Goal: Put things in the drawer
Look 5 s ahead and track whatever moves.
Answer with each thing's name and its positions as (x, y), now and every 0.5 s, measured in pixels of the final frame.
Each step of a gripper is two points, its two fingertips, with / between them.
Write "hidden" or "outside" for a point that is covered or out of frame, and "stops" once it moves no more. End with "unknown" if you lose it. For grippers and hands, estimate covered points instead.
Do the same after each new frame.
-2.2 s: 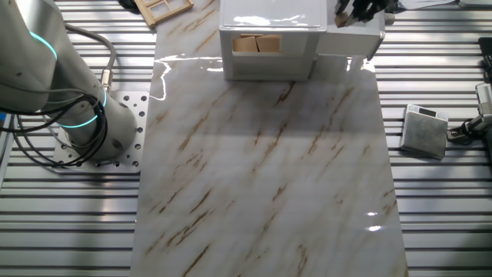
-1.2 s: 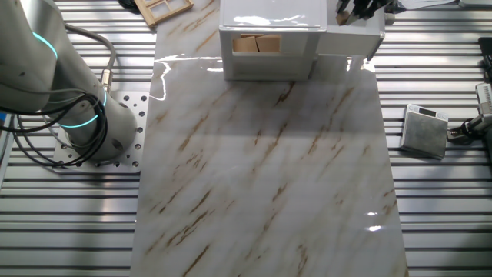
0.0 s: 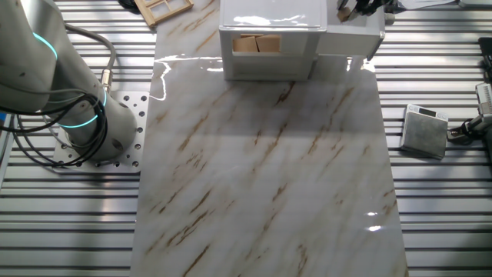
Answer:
small wooden block: (344, 14) (351, 7) (356, 5) (361, 7) (362, 11) (361, 16) (359, 17) stops
gripper: (341, 10)/(348, 17) (348, 3)/(354, 10) (355, 0)/(361, 7) (359, 4)/(366, 11) (359, 9)/(365, 16) (358, 12)/(364, 19) (356, 14)/(361, 21) stops

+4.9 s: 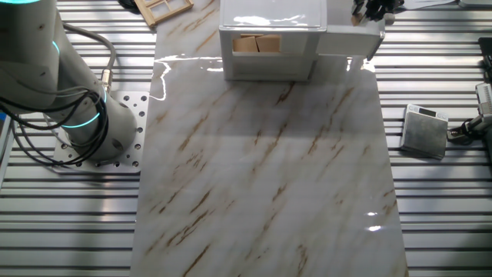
small wooden block: (357, 18) (355, 20) (354, 19) (350, 19) (348, 20) (346, 21) (346, 21) (345, 21) (340, 33) stops
gripper: (354, 16)/(359, 23) (351, 18)/(355, 25) (350, 16)/(354, 23) (348, 16)/(352, 23) (346, 19)/(350, 25) (344, 20)/(348, 26) (344, 19)/(348, 26) (343, 19)/(348, 26) (342, 17)/(349, 27) (341, 13)/(349, 25) (343, 11)/(347, 16)

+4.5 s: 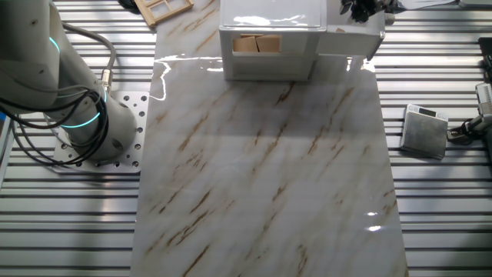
gripper: (341, 13)/(349, 25) (343, 11)/(347, 16) (349, 18)/(349, 18) (347, 25)/(347, 25) (348, 25)/(348, 25) (347, 25)/(347, 25) (347, 25)/(347, 25) (347, 25)/(347, 25) (347, 25)/(347, 25) (347, 26)/(347, 26) (350, 36)/(350, 36)

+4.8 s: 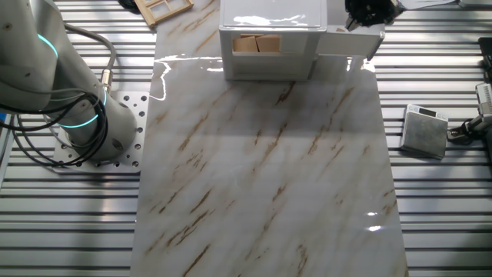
gripper: (349, 31)/(349, 31) (355, 43)/(355, 43) (369, 55)/(369, 55) (377, 63)/(377, 63) (378, 67)/(378, 67) (378, 67)/(378, 67) (376, 66)/(378, 67) (369, 58)/(388, 74) (368, 56)/(389, 75) (373, 61)/(382, 71) (377, 66)/(377, 66)

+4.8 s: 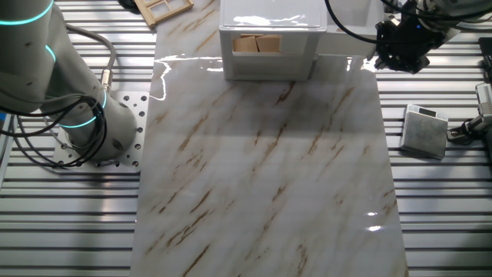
gripper: (377, 66)/(378, 67) (377, 66)/(377, 66) (377, 66)/(377, 66) (377, 66)/(377, 66) (378, 66)/(378, 66) (377, 66)/(377, 66) (379, 66)/(379, 66) (381, 63)/(381, 63) (392, 59)/(392, 59) (398, 59)/(398, 59) (401, 54)/(401, 54)

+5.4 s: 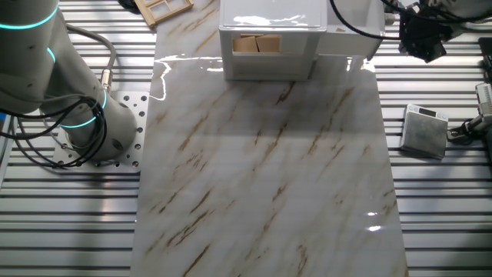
gripper: (401, 50)/(401, 50) (398, 47)/(398, 47) (396, 46)/(396, 46) (392, 48)/(392, 48) (388, 50)/(388, 50) (383, 50)/(383, 50) (380, 51)/(380, 51) (380, 51)/(380, 51) (381, 51)/(381, 51) (383, 53)/(383, 53) (393, 53)/(393, 53)

